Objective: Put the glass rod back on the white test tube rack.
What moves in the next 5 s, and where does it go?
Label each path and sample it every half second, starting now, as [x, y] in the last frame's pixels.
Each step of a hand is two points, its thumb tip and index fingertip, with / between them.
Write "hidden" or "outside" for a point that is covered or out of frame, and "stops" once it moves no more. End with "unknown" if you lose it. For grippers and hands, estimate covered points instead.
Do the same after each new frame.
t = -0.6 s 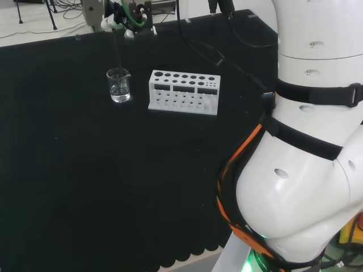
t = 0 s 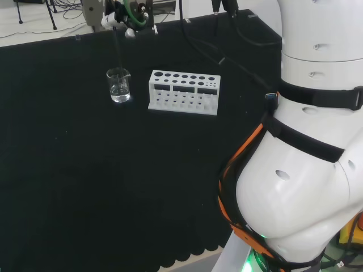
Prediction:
clear glass rod: [118, 51] [125, 42] [132, 33] [147, 31] [166, 30] [176, 30] [177, 31] [176, 36] [172, 36] [172, 39] [173, 41]
robot hand: [117, 24]/[109, 23] [125, 15]/[117, 13] [132, 5]/[125, 4] [148, 3]/[141, 1] [168, 2]/[161, 1] [177, 2]/[170, 1] [179, 3]/[172, 2] [177, 7]/[170, 6] [174, 7]/[167, 6] [173, 11]/[166, 9] [174, 13]/[168, 11]

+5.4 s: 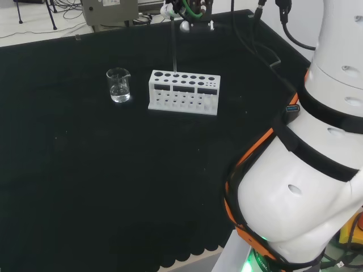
clear glass rod: [174, 44] [178, 52] [175, 60] [174, 64] stops
robot hand: [175, 15]/[168, 14] [180, 24]/[173, 22] [176, 32]/[169, 30] [175, 36]/[168, 35] [176, 38]/[169, 37] [177, 38]/[170, 40] [178, 39]/[171, 42] stops

